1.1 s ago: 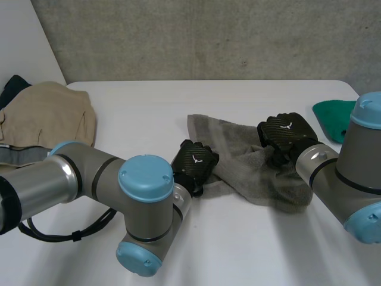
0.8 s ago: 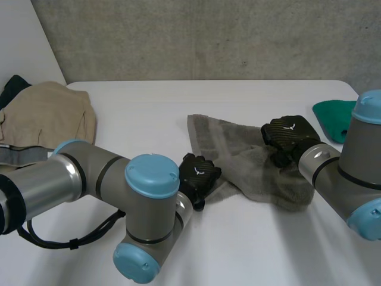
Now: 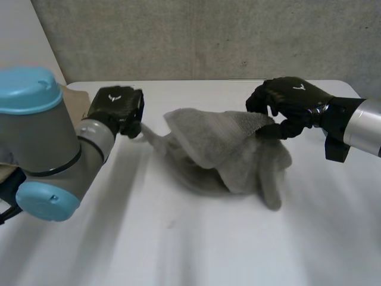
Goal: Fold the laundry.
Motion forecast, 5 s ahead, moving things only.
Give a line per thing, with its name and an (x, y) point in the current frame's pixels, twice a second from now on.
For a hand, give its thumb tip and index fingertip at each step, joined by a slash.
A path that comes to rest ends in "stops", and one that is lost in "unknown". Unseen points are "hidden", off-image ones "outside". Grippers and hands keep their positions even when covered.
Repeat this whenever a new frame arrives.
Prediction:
gray towel: (219, 153) (221, 173) (219, 171) (216, 160) (212, 148) (208, 137) (210, 140) (211, 140) (208, 145) (204, 150) (206, 135)
left black-gloved robot hand: (139, 127)/(141, 122) (136, 145)/(137, 139) (124, 136)/(123, 130) (119, 135)/(118, 129) (114, 134)/(113, 128) (110, 133)/(108, 126) (109, 129)/(108, 123) (107, 128)/(106, 122) (104, 129)/(102, 123) (99, 132)/(99, 126) (96, 133)/(96, 127)
right black-gloved robot hand: (257, 132)/(251, 113) (285, 185)/(245, 138) (227, 236)/(209, 214) (251, 207)/(236, 188) (275, 178)/(263, 161) (298, 149)/(289, 134) (293, 192)/(285, 144) (298, 174)/(297, 148) (296, 181)/(292, 158) (291, 197)/(282, 169) (288, 207)/(276, 176)

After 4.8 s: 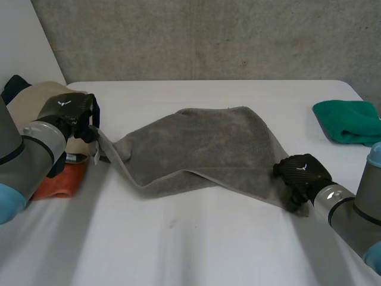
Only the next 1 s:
gray towel: (202, 154) (211, 107) (220, 60)
robot's left hand: (82, 132) (77, 131) (76, 50)
robot's right hand: (296, 184) (349, 126) (361, 41)

